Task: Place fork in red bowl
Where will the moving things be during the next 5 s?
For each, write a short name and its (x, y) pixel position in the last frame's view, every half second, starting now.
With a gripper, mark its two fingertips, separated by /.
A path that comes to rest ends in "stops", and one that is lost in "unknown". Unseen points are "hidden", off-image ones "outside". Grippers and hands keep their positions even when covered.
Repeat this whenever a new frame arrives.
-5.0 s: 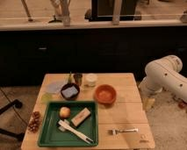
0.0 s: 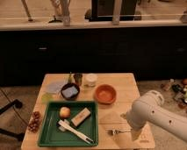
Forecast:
metal fork: (123, 131) (123, 132) (123, 133) (123, 134) (123, 135) (124, 135) (124, 136) (124, 137) (124, 138) stops
robot's right gripper: (133, 139)/(120, 116) (130, 143)/(117, 120) (128, 146)/(116, 123) (127, 147)/(116, 125) (128, 148)/(117, 125) (128, 148)/(117, 126) (128, 148)/(118, 127) (127, 148)/(117, 127) (125, 148)/(118, 130) (123, 146)/(118, 134) (124, 140)/(123, 139)

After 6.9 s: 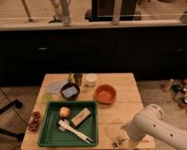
metal fork: (124, 139) (124, 139) (124, 139) (124, 139) (124, 139) (124, 137) (124, 135) (123, 134) (122, 134) (121, 133) (120, 132)
robot's right gripper: (131, 148)/(119, 126) (130, 148)/(119, 126) (128, 147)/(117, 124) (127, 145)/(116, 123) (126, 145)/(116, 124) (124, 142)/(116, 127) (121, 136)/(120, 133) (120, 134)/(120, 133) (120, 134)/(119, 133) (119, 133)/(118, 132) (118, 132)/(117, 131)

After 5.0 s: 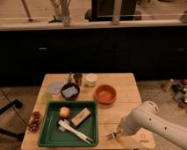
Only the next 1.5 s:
metal fork: (120, 132) (120, 129) (120, 125) (119, 120)
robot's right gripper: (118, 132)/(117, 131) (120, 130)/(119, 128) (119, 125)/(118, 124) (118, 121)/(117, 120)

